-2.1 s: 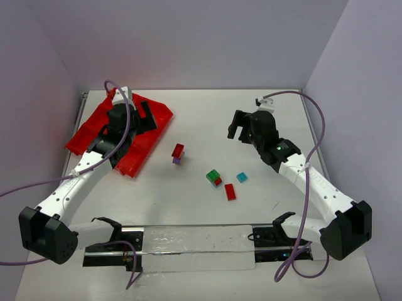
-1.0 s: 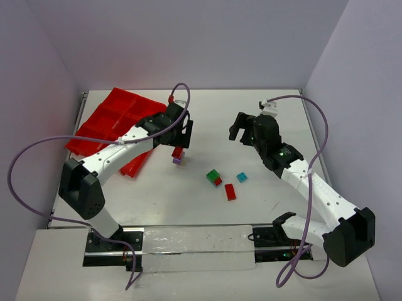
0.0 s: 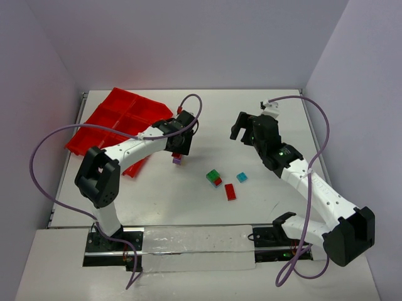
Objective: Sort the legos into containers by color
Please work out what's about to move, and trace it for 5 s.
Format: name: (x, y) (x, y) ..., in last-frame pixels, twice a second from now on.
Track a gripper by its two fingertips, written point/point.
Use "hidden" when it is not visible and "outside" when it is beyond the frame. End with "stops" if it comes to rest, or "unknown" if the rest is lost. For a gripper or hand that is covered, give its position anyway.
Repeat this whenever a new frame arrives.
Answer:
red curved lego brick: (178, 150) (178, 150) (182, 133) (183, 126) (184, 125) (183, 126) (183, 126) (181, 126) (162, 122) (131, 106) (128, 100)
red square lego brick: (178, 155) (178, 155) (187, 136) (190, 129) (190, 128) (190, 129) (190, 129) (189, 129) (197, 135) (218, 125) (224, 128)
purple oval lego brick: (178, 159) (178, 159) (192, 139) (198, 132) (199, 131) (199, 132) (198, 132) (197, 133) (205, 139) (222, 130) (228, 133)
yellow lego brick: hidden hidden (198, 143) (207, 134) (209, 133) hidden (207, 136) (206, 137) (209, 144) hidden hidden
robot's left gripper: (172, 150)/(183, 152) (175, 150)/(181, 151) (175, 119)/(179, 119) (184, 123)/(186, 123) (185, 124)/(186, 124) (185, 125)/(186, 125) (185, 125)/(186, 125) (182, 125)/(182, 125) (164, 117)/(165, 116) (130, 111)/(134, 107) (122, 99)/(127, 94)
robot's right gripper: (233, 128)/(254, 133) (231, 131)/(252, 135) (220, 134)/(238, 133) (211, 133)/(218, 128) (201, 137)/(205, 132) (194, 132)/(196, 129) (190, 131)/(191, 130) (189, 132)/(189, 131) (197, 138)/(199, 138) (219, 128)/(225, 128) (223, 130)/(230, 130)

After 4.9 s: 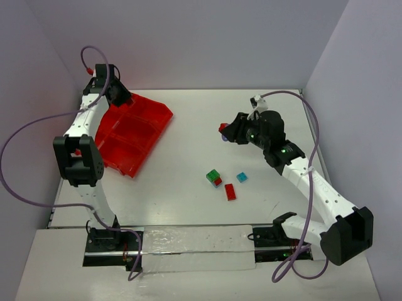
red curved lego brick: (129, 100) (124, 97) (119, 97) (119, 105) hidden hidden (119, 107) (119, 107) (119, 107) (119, 107) hidden
red square lego brick: (224, 128) (225, 128) (224, 128) (223, 129) (219, 131) (210, 142) (205, 146) (203, 148) (201, 149) (190, 142) (168, 128)
purple oval lego brick: (227, 133) (228, 133) (228, 133) (227, 134) (224, 136) (217, 144) (214, 148) (212, 149) (211, 150) (210, 149) (209, 146)
robot's left gripper: (126, 101)/(130, 97) (120, 97)/(124, 93) (115, 97)/(119, 94) (114, 101)/(124, 92) (125, 95)/(140, 86) (180, 131)/(187, 134) (194, 137)/(195, 144) (203, 138)/(205, 146) (204, 143)/(205, 145) (199, 145)/(199, 148) (176, 136)/(178, 139)
robot's right gripper: (222, 130)/(229, 130) (223, 130)/(230, 130) (222, 131)/(229, 131) (222, 131)/(228, 131) (219, 132)/(226, 132) (208, 144)/(210, 140) (206, 149)/(207, 145) (203, 152)/(204, 147) (202, 151)/(203, 147) (200, 153)/(201, 148) (200, 149)/(202, 145)

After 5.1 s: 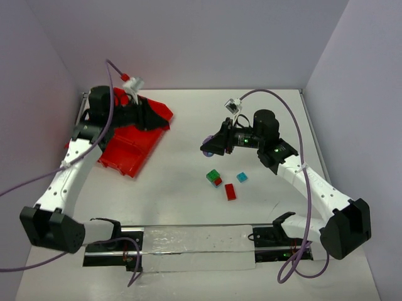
red square lego brick: (165, 126) (128, 98) (116, 93) hidden hidden hidden hidden (117, 102) stops
purple oval lego brick: (209, 146) (212, 141) (212, 138) (210, 138) (208, 135) (205, 129) (202, 126) (199, 127) stops
robot's left gripper: (164, 120)/(168, 121) (123, 99)/(128, 96) (111, 95)/(116, 91) (112, 103)/(124, 94) (129, 92)/(143, 85) (176, 138)/(181, 134) (191, 135)/(189, 135) (197, 135)/(194, 135) (199, 134)/(196, 134) stops
robot's right gripper: (201, 147)/(204, 144) (206, 140)/(211, 139) (204, 138)/(209, 136) (203, 137)/(208, 136) (201, 139)/(206, 137) (197, 128)/(200, 129) (195, 121)/(196, 122) (192, 124)/(193, 125) (189, 126)/(191, 127) (189, 126)/(190, 126) (188, 127)/(195, 129)

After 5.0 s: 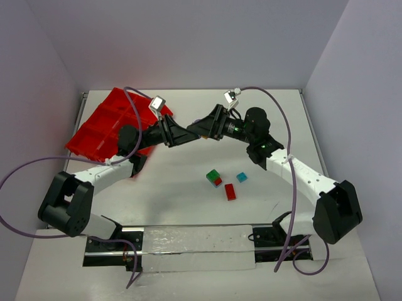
purple oval lego brick: (197, 129) (197, 129) (197, 131) (196, 131) (175, 106) hidden hidden hidden (154, 116) stops
yellow lego brick: (205, 134) (204, 135) (204, 137) (204, 136) (205, 138) (207, 139) (207, 139) (207, 139) (207, 137) (181, 131) (151, 126)
robot's left gripper: (199, 135)/(198, 135) (197, 136)/(197, 136) (197, 138)/(197, 138) (196, 137)/(196, 138) (176, 121)/(176, 120) (154, 104)/(159, 101) (147, 116)/(153, 113) (150, 113)/(156, 110) (149, 113)/(163, 106) (112, 82)/(130, 72) (97, 100)/(116, 88)
robot's right gripper: (188, 127)/(194, 129) (205, 126)/(210, 125) (200, 137)/(203, 136) (201, 137)/(202, 136) (201, 140)/(203, 139) (204, 141)/(207, 141) (205, 140)/(208, 140) (204, 140)/(208, 140) (204, 139)/(207, 139) (179, 133)/(185, 133) (145, 126)/(152, 125)

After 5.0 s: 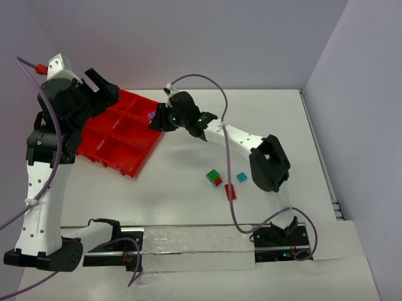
yellow lego brick: (152, 125) (137, 131) (128, 132) (128, 132) (128, 132) (128, 132) (128, 132) (128, 132) hidden hidden hidden
red rectangular lego brick: (230, 192) (230, 192) (230, 192) (230, 192) (230, 192) (230, 192) (228, 188) (218, 161) (205, 154) (202, 152) (201, 153)
robot's left gripper: (97, 98)/(117, 87) (101, 107)/(121, 97) (101, 111)/(121, 100) (111, 121)/(130, 112) (122, 121)/(139, 112) (126, 121)/(143, 113) (126, 121)/(143, 113) (143, 121)/(158, 115) (181, 136)/(190, 134) (190, 141)/(197, 139) (193, 149)/(200, 146)
robot's right gripper: (149, 128)/(156, 127) (133, 128)/(142, 128) (133, 128)/(148, 127) (192, 136)/(210, 134) (224, 171)/(242, 170) (223, 190)/(241, 190) (224, 193)/(232, 192) (220, 167)/(228, 166) (201, 155)/(209, 152) (199, 153)/(206, 150) (196, 155)/(204, 152)

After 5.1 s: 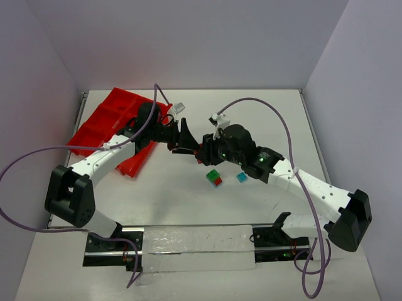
red rectangular lego brick: (200, 154) hidden (161, 120) (123, 93) (120, 95) (122, 102) hidden hidden hidden hidden hidden
light blue lego brick: (242, 177) (242, 177) (242, 177) (242, 177) (242, 177) (242, 177) (242, 177) (242, 177) (241, 177) (236, 172) hidden
robot's left gripper: (195, 152)/(201, 149) (199, 152)/(201, 151) (155, 113)/(158, 111) (117, 83)/(120, 80) (112, 88)/(115, 85) (111, 98)/(122, 88) (140, 98)/(156, 90) (146, 118)/(162, 111) (143, 119)/(159, 112) (138, 119)/(155, 112) (100, 107)/(118, 96)
robot's right gripper: (196, 155)/(203, 152) (191, 158)/(207, 151) (208, 146)/(228, 139) (206, 150)/(228, 144) (207, 152)/(228, 147) (210, 157)/(231, 153) (232, 164)/(245, 167) (237, 171)/(251, 182) (235, 171)/(246, 180) (235, 170)/(241, 174) (188, 142)/(196, 143)

